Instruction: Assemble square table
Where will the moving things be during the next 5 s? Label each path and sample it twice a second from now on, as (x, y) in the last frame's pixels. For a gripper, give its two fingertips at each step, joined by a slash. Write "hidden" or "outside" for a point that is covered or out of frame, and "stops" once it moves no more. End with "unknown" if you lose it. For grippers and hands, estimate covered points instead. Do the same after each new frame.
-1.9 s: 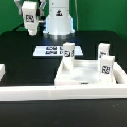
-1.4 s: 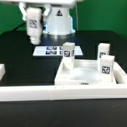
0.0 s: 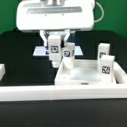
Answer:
white table leg: (55, 50) (67, 58) (66, 61) (63, 64) (67, 66) (68, 66) (68, 66) (68, 66) (68, 66) (68, 66) (69, 66)
white square tabletop with legs: (85, 74) (85, 74) (85, 74) (84, 74) (80, 73) (79, 73) (79, 73) (79, 73) (79, 73) (79, 73) (80, 73)
gripper: (51, 48)/(62, 48) (63, 58)/(74, 57) (61, 58)/(72, 58) (58, 62)/(69, 62) (63, 65)/(74, 65) (59, 65)/(78, 65) (56, 65)/(81, 66) (55, 61)/(79, 61) (58, 62)/(82, 61) (62, 64)/(76, 64) (64, 64)/(72, 66)

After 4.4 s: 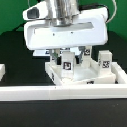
white table leg: (68, 66) (69, 66) (70, 67) (72, 67) (71, 68) (71, 68) (72, 68) (74, 67) (72, 67) (70, 68) (70, 68)
white square tabletop with legs: (79, 73) (80, 73) (83, 73) (87, 74) stops
gripper: (59, 64)/(79, 63) (64, 64)/(74, 65) (67, 64)/(71, 67) (72, 64)/(73, 68) (69, 62)/(84, 68) (62, 63)/(86, 65) (67, 64)/(79, 65) (70, 63)/(76, 66) (76, 63)/(78, 67) (69, 65)/(85, 69) (62, 66)/(84, 68)

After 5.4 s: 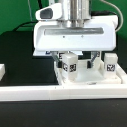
white table leg: (70, 67) (74, 68) (72, 68) (72, 68) (72, 69) (72, 69) (72, 69) (73, 69) (73, 69) (72, 68) (73, 69)
white square tabletop with legs: (87, 74) (87, 74) (91, 75) (92, 76) stops
gripper: (62, 67)/(87, 68) (65, 68)/(81, 68) (67, 68)/(78, 69) (74, 69)/(78, 72) (75, 68)/(83, 72) (69, 66)/(90, 69) (62, 67)/(87, 67) (67, 67)/(82, 68) (70, 67)/(79, 69) (71, 67)/(73, 70) (69, 66)/(76, 70)

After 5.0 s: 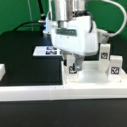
white table leg: (73, 69) (73, 69) (71, 69) (70, 69) (72, 69) (73, 69) stops
gripper: (69, 66)/(76, 70) (61, 66)/(80, 69) (55, 68)/(80, 69) (63, 68)/(73, 69) (68, 68)/(75, 71) (74, 69)/(74, 73) (70, 69)/(83, 74) (66, 70)/(88, 73) (67, 70)/(80, 73) (69, 70)/(74, 73) (73, 70)/(73, 73)

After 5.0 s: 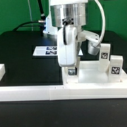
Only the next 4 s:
gripper: (73, 70)/(73, 73) (71, 62)/(82, 67) (63, 65)/(84, 68) (57, 67)/(82, 69) (64, 68)/(74, 69) (65, 66)/(70, 69) (70, 66)/(67, 69) (70, 66)/(65, 69) (80, 52)/(70, 57)

